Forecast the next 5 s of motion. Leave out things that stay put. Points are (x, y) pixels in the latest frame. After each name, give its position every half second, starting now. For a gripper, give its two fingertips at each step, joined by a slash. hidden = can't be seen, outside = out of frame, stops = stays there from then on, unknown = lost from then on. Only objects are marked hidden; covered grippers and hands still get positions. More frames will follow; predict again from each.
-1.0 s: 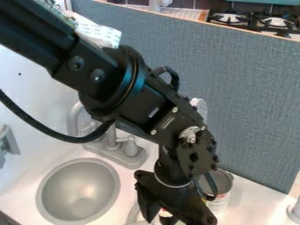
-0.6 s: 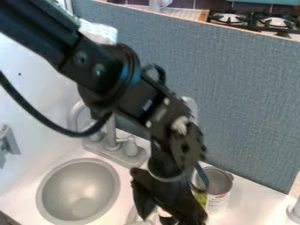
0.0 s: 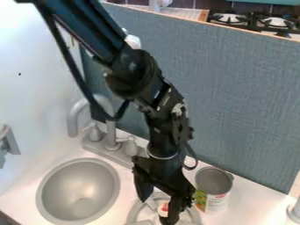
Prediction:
toy sushi roll: (167, 214) (167, 214) (167, 214) (165, 213) (173, 203) (192, 189) hidden hidden hidden hidden hidden
black robot gripper: (143, 202)/(171, 223) (151, 201)/(174, 222) (153, 207)/(177, 223) (153, 211)/(175, 223) (161, 205)/(180, 217) (180, 189)/(198, 203) outside outside outside outside outside

